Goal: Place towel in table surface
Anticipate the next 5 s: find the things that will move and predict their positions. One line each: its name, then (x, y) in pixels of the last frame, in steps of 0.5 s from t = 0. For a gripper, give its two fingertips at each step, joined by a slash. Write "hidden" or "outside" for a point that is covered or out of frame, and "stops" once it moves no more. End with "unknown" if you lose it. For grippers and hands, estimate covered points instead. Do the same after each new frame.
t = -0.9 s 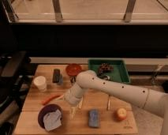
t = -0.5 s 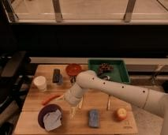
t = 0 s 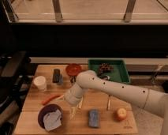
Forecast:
light blue towel: (52, 120) (52, 120) (52, 120) (52, 120) (52, 120) (52, 120) (51, 121) (52, 118) (54, 114) (54, 110) (50, 113)
purple bowl: (51, 117) (51, 117) (51, 117) (51, 117) (51, 117) (51, 117) (50, 116) (51, 113) (53, 109) (53, 105) (49, 108)
robot's right gripper: (71, 117)/(56, 102) (71, 117)/(56, 102) (71, 117)/(56, 102) (71, 117)/(56, 102) (67, 122)/(52, 107) (65, 128)/(50, 114) (59, 127)/(53, 121) (58, 122)/(57, 121) (61, 115)/(60, 114) (61, 111)/(60, 110) (56, 114)/(55, 112)

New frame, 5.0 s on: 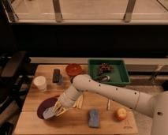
light blue towel: (50, 113) (49, 114) (51, 115) (53, 115) (53, 116) (53, 115) (55, 115) (62, 108) (72, 95) (69, 92) (67, 91)
purple bowl: (49, 108) (48, 110) (50, 111) (51, 112) stops
robot's right gripper: (56, 114)/(55, 112) (59, 121)/(50, 111) (64, 124)/(50, 108) (65, 125)/(52, 109) (63, 123)/(54, 113) (59, 117)/(58, 116) (60, 114)/(60, 113) (71, 100)/(70, 99) (76, 84)/(76, 82) (70, 78)/(69, 77) (64, 85)/(63, 82)

